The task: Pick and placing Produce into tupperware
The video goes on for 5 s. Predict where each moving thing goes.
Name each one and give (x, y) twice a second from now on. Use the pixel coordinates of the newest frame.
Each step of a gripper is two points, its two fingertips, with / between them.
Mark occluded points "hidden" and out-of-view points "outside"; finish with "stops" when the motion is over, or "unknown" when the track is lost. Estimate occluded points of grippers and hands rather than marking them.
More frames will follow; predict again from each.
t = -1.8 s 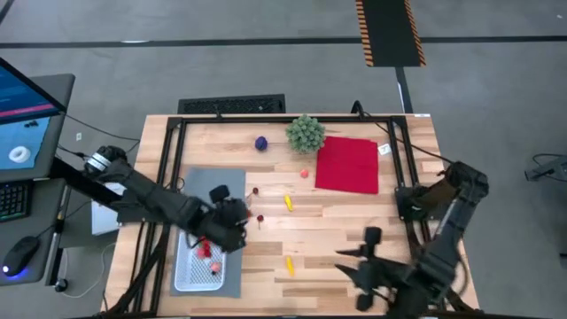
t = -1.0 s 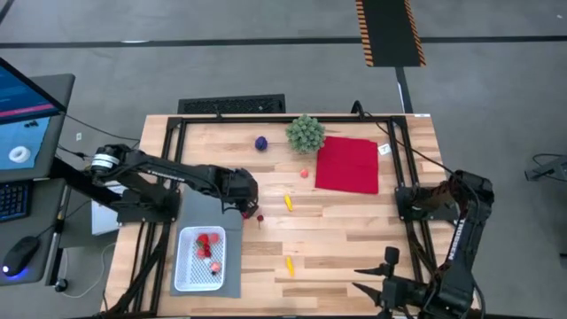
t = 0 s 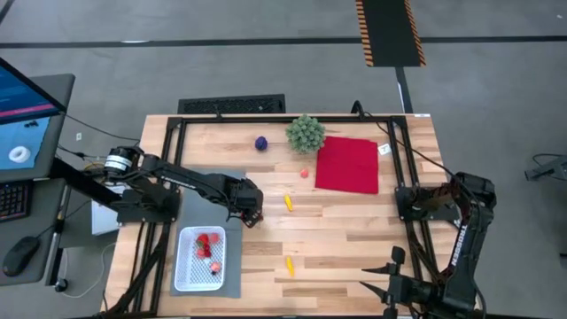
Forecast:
robot's left gripper: (241, 203)/(250, 212) (241, 207)/(249, 217) (244, 210)/(249, 217) (248, 209)/(250, 213) (247, 209)/(252, 218) (249, 202)/(256, 214) (246, 202)/(253, 213) (249, 204)/(251, 207) (255, 195)/(256, 201) (262, 177)/(269, 190) (263, 180)/(272, 191)

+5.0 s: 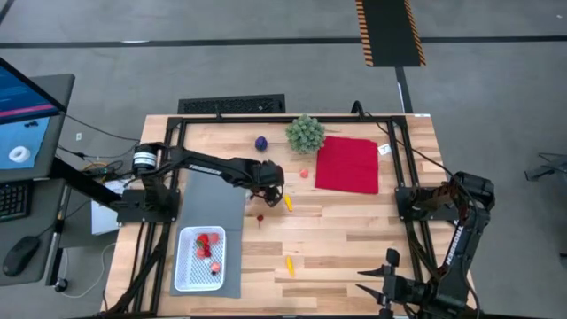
robot's left gripper: (263, 180)/(272, 191) (257, 186)/(266, 197) (259, 193)/(262, 198) (253, 196)/(255, 203) (231, 235)/(233, 242) (210, 251)/(212, 259) (199, 243)/(205, 254) (239, 228)/(246, 240) (263, 225)/(266, 235) (246, 200)/(246, 204) (238, 182)/(239, 186)
robot's right gripper: (357, 285)/(358, 273) (357, 284)/(358, 273) (357, 284)/(358, 273) (357, 284)/(358, 273) (354, 279)/(356, 268) (347, 281)/(350, 269) (345, 291)/(346, 279) (332, 276)/(334, 265) (327, 264)/(330, 253) (324, 235)/(328, 225) (294, 214)/(297, 207)

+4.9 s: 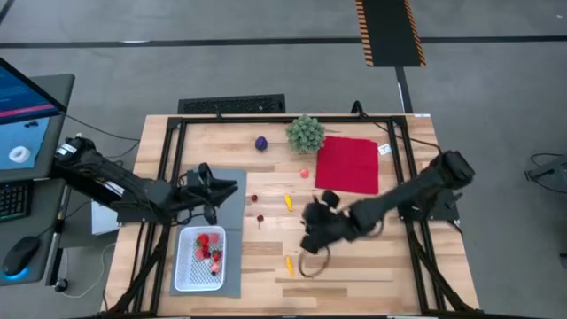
small yellow banana: (288, 203) hidden hidden hidden hidden hidden (235, 252) (220, 252) (210, 258) (210, 263) (210, 263)
robot's left gripper: (238, 182)/(238, 187) (238, 183)/(239, 187) (238, 184)/(239, 188) (240, 191)/(240, 196) (240, 193)/(240, 197) (224, 224)/(222, 229) (202, 247)/(198, 252) (203, 247)/(199, 253) (205, 249)/(201, 254) (206, 248)/(202, 254) (231, 225)/(230, 230)
robot's right gripper: (299, 221)/(303, 212) (288, 196)/(293, 190) (284, 200)/(292, 192) (285, 204)/(292, 198) (286, 202)/(288, 200) (248, 219)/(248, 216) (233, 257)/(233, 255) (211, 257)/(211, 254) (213, 255)/(213, 239) (257, 245)/(257, 231) (291, 253)/(293, 239)

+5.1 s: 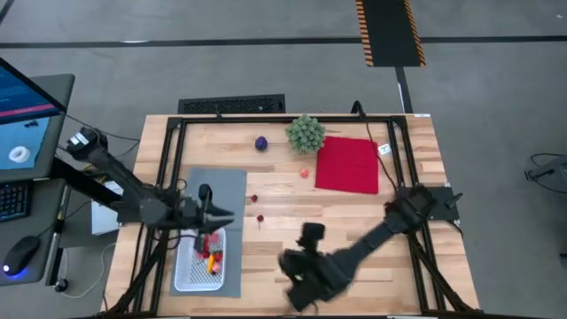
dark red cherry: (260, 218) (260, 218) hidden hidden hidden hidden hidden hidden hidden hidden (213, 248)
robot's left gripper: (235, 215)/(235, 220) (249, 184)/(251, 187) (265, 202)/(266, 205) (260, 213)/(266, 221) (256, 211)/(262, 219) (257, 216)/(262, 223) (260, 216)/(261, 217) (242, 218)/(243, 220) (209, 243)/(211, 245) (204, 239)/(212, 250) (223, 207)/(229, 220)
robot's right gripper: (296, 255)/(298, 242) (327, 277)/(332, 264) (337, 267)/(343, 255) (339, 270)/(344, 259) (338, 270)/(344, 259) (338, 270)/(343, 259) (337, 273)/(342, 261) (337, 273)/(342, 261) (331, 269)/(336, 258) (328, 269)/(333, 257) (326, 266)/(331, 255)

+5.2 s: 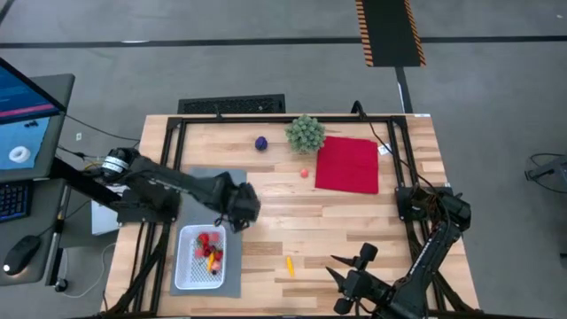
robot's left gripper: (234, 197)/(239, 210) (239, 183)/(242, 196) (242, 188)/(245, 199) (249, 190)/(250, 198) (257, 189)/(258, 198) (259, 190)/(260, 195) (255, 194)/(255, 194) (260, 183)/(261, 189) (258, 183)/(259, 193) (255, 185)/(255, 185) (268, 182)/(269, 185)

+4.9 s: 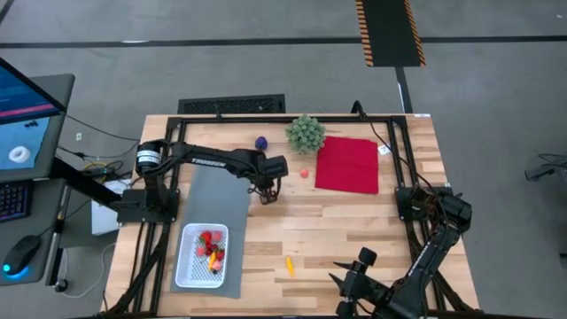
robot's left gripper: (268, 182)/(269, 184) (265, 176)/(270, 182) (261, 182)/(269, 188) (264, 180)/(272, 186) (263, 186)/(267, 189) (259, 197)/(259, 197) (257, 183)/(257, 184) (244, 177)/(248, 187) (249, 178)/(253, 187) (252, 180)/(254, 184) (246, 183)/(247, 185)

